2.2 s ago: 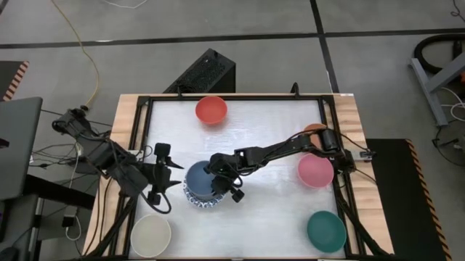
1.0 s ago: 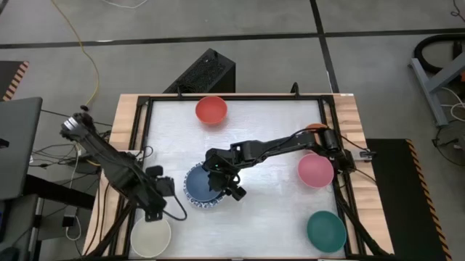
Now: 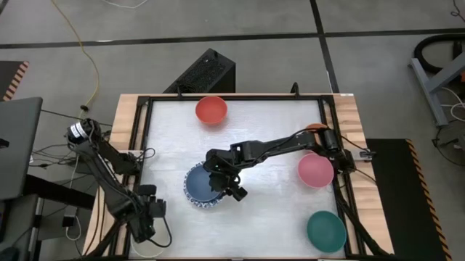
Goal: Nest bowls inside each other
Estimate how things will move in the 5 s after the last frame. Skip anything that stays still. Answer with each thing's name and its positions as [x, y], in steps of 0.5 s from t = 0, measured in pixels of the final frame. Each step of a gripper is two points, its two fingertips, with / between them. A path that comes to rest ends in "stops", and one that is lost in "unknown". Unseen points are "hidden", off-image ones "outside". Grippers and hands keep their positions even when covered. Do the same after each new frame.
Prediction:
cream bowl: [150, 236] [148, 232] [171, 224] [184, 215] [191, 204] [198, 194] [199, 189] [201, 186] [201, 177] stops
robot's left gripper: [155, 209]/[154, 219] [153, 213]/[153, 214] [169, 207]/[169, 207] [186, 191]/[186, 191] [191, 180]/[191, 180] [196, 174]/[196, 174] [196, 173]/[196, 173] [199, 171]/[199, 171] [195, 160]/[197, 168] [185, 146]/[187, 156] [185, 152]/[186, 164]
robot's right gripper: [219, 199]/[212, 192] [221, 200]/[213, 192] [227, 203]/[218, 196] [226, 221]/[215, 215] [222, 220]/[212, 214] [217, 207]/[208, 200] [217, 196]/[210, 190] [216, 194]/[215, 194] [216, 190]/[216, 190] stops

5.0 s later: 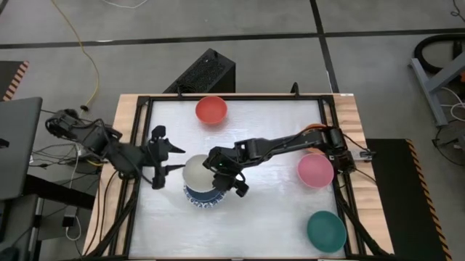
red bowl: [211, 110] [211, 110] [211, 110] [211, 110] [211, 110] [211, 110] [211, 110] [215, 108] [221, 105] [215, 109] [206, 124]
robot's left gripper: [185, 152]/[186, 164] [190, 165]/[189, 178] [180, 157]/[180, 170] [179, 151]/[180, 163] [177, 144]/[180, 154] [176, 144]/[180, 154] [174, 142]/[178, 152] [174, 141]/[178, 151] [174, 141]/[178, 151] [171, 136]/[176, 145] [171, 135]/[176, 144]
robot's right gripper: [214, 188]/[214, 188] [216, 194]/[216, 194] [217, 192]/[216, 191] [219, 192]/[214, 188] [218, 171]/[212, 164] [216, 143]/[212, 136] [217, 124]/[215, 117] [220, 122]/[218, 115] [222, 119]/[222, 119] [221, 119]/[221, 118] [213, 143]/[213, 143]

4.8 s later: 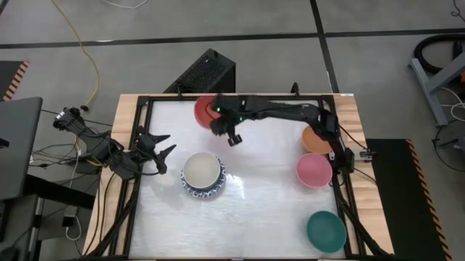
red bowl: [211, 112] [203, 139] [200, 153] [201, 162] [202, 165] [201, 166] stops
robot's left gripper: [171, 136]/[176, 145] [170, 131]/[175, 140] [160, 126]/[163, 130] [165, 132]/[165, 132] stops
robot's right gripper: [216, 129]/[216, 129] [212, 158]/[212, 158] [211, 171]/[211, 171] [215, 177]/[215, 177] [218, 177]/[217, 176] [217, 177]/[213, 175] [216, 181]/[207, 175] [227, 177]/[221, 172] [253, 127]/[253, 123] [302, 107]/[304, 104] [304, 130]/[312, 125]

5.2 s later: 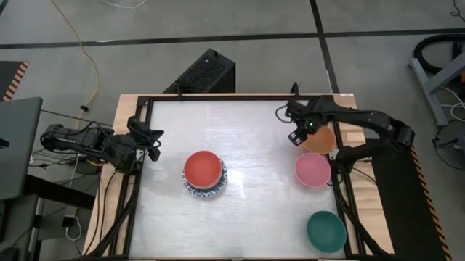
orange bowl: [318, 139] [316, 134] [313, 129] [302, 117] [275, 105] [242, 103] [218, 113] [206, 127] [202, 141] [201, 156] [203, 161]
robot's right gripper: [301, 136]/[309, 130] [300, 142]/[307, 136] [301, 138]/[301, 138] [284, 123]/[284, 123] [259, 115]/[259, 115] [232, 118]/[232, 117] [220, 129]/[220, 129] [216, 145]/[216, 145] [215, 152]/[215, 151] [217, 169]/[217, 169] [217, 174]/[217, 173]

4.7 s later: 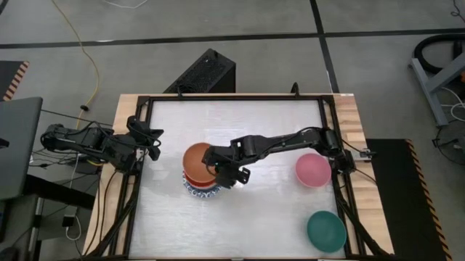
robot's right gripper: [217, 173]/[217, 173] [218, 175]/[218, 174] [217, 176]/[215, 174] [217, 177]/[212, 172] [217, 178]/[208, 169] [211, 175]/[211, 174] [211, 176]/[211, 175] [219, 165]/[218, 165] [259, 111]/[259, 111] [293, 104]/[293, 104] [307, 132]/[307, 132]

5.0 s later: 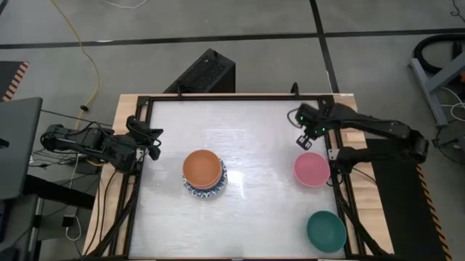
pink bowl: [312, 170] [312, 170] [312, 170] [309, 168] [299, 161] [282, 146] [265, 125] [236, 122] [219, 138] [209, 157] [206, 161]
robot's right gripper: [307, 132]/[307, 132] [306, 150]/[309, 142] [309, 155]/[313, 146] [311, 154]/[312, 150] [303, 149]/[303, 148] [291, 132]/[291, 132] [271, 111]/[271, 111] [238, 105]/[239, 105] [217, 121]/[217, 120] [203, 140]/[202, 140] [202, 143]/[202, 143]

